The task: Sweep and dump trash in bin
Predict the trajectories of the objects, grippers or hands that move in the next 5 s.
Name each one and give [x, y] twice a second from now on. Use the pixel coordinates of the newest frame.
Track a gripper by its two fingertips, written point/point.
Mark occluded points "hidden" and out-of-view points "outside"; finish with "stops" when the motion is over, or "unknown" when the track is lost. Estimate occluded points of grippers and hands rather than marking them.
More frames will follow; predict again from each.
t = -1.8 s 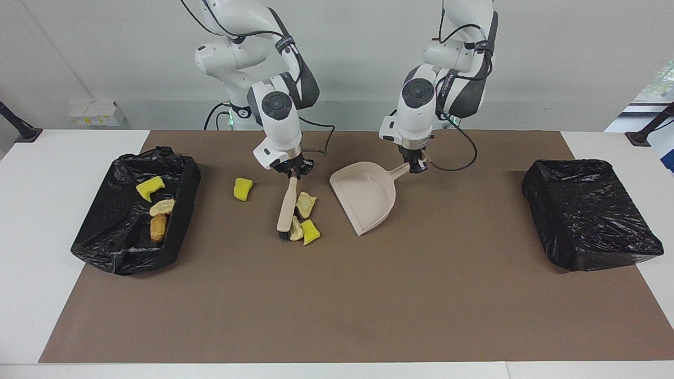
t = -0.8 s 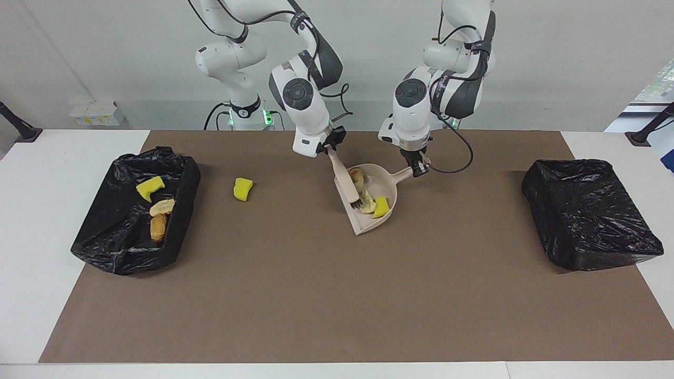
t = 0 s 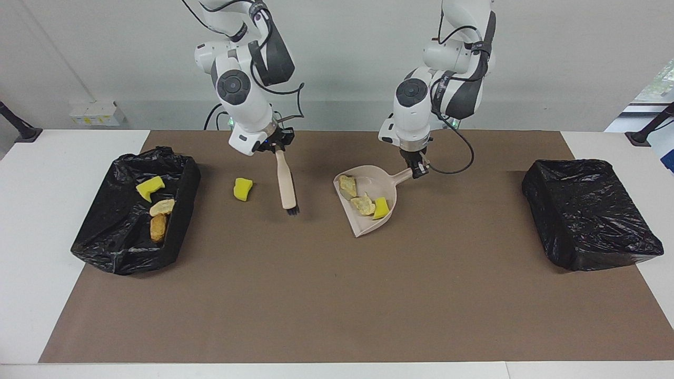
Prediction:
beige hand brush: [286, 181] [227, 170] [223, 178] [238, 185] [279, 200] [311, 196] [335, 186] [315, 191] [278, 197] [256, 196] [297, 178]
beige dustpan: [369, 197] [364, 198] [361, 197] [361, 197] [362, 197] [362, 197] [373, 201] [375, 204] [388, 202] [413, 197] [485, 191]
yellow sponge piece: [243, 188] [243, 188] [243, 188] [252, 193] [293, 207] [328, 207] [356, 200] [360, 213] [371, 212] [396, 207] [467, 198]
yellow and green sponge piece: [380, 208] [377, 208] [374, 207] [374, 207] [373, 208] [373, 208] [379, 214] [384, 221] [397, 220] [424, 216] [500, 211]
pale bread wedge: [348, 186] [342, 187] [340, 185] [340, 185] [340, 185] [341, 185] [358, 185] [363, 193] [374, 191] [397, 185] [467, 178]
croissant piece: [362, 205] [359, 205] [357, 203] [357, 203] [356, 204] [357, 204] [365, 208] [372, 218] [386, 216] [411, 212] [485, 206]
robot's left gripper: [411, 171]/[415, 178] [407, 171]/[412, 178] [405, 170]/[409, 177] [405, 171]/[409, 177] [406, 172]/[410, 179] [406, 173]/[410, 180] [415, 177]/[419, 184] [420, 181]/[424, 188] [432, 180]/[437, 187] [473, 173]/[478, 180] [541, 168]/[547, 176]
robot's right gripper: [254, 150]/[262, 149] [227, 142]/[234, 142] [224, 149]/[231, 150] [245, 159]/[252, 160] [281, 172]/[288, 173] [316, 166]/[323, 164] [328, 161]/[334, 158] [303, 167]/[310, 164] [273, 169]/[280, 168] [251, 167]/[259, 166] [292, 153]/[300, 152]

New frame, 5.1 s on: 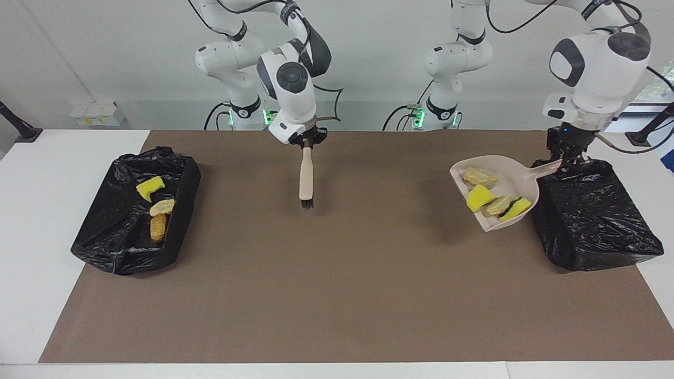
beige hand brush: [306, 175] [340, 162] [360, 156] stops
beige dustpan: [498, 189] [560, 176] [602, 169] [623, 169] [637, 168] [644, 156] [601, 161] [511, 187] [447, 205] [406, 228] [388, 245]
yellow sponge piece: [480, 197] [539, 182] [562, 179] [559, 184] stops
yellow and green sponge piece: [514, 210] [578, 194] [616, 187] [631, 187] [641, 190] [616, 199] [611, 207] stops
pale bread wedge: [480, 177] [540, 164] [580, 159] [578, 164] [574, 171] stops
croissant piece: [499, 205] [559, 190] [596, 184] [611, 185] [622, 189] [585, 197] [575, 197] stops
robot's left gripper: [552, 165]/[559, 173] [624, 148]/[632, 155] outside outside outside outside outside [573, 150]/[581, 158] [480, 157]/[489, 163] [418, 172]/[428, 175] [384, 196]/[394, 199]
robot's right gripper: [301, 149]/[308, 148] [340, 133]/[347, 133] [354, 138]/[361, 137] [357, 136]/[364, 135] [354, 134]/[368, 134] [340, 134]/[366, 132] [295, 147]/[324, 141] [237, 161]/[269, 154] [171, 163]/[205, 161] [132, 152]/[167, 153] [131, 128]/[167, 132]

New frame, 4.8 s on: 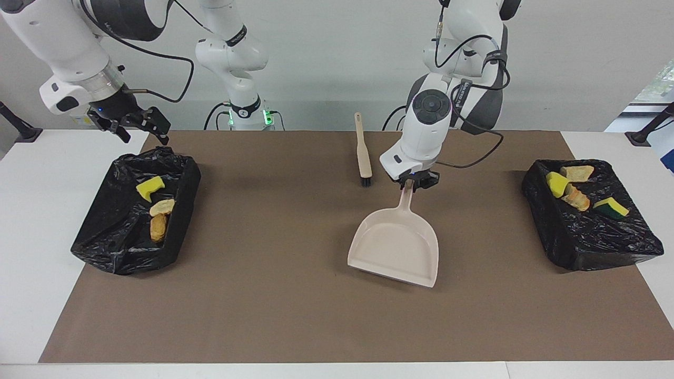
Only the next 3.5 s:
beige dustpan: [396, 243] [375, 247] [361, 249] stops
robot's left gripper: [397, 193]/[408, 195] [374, 193]/[384, 196] [367, 200]/[377, 202] [362, 199]/[377, 201] [398, 189]/[429, 187] [453, 170]/[485, 170] [489, 137]/[524, 139] [510, 135]/[548, 136]
robot's right gripper: [130, 137]/[165, 140] [131, 124]/[167, 128] [133, 127]/[169, 130] [143, 129]/[182, 130] [140, 128]/[178, 130] [140, 125]/[178, 127] [140, 124]/[178, 127] [138, 129]/[176, 132]

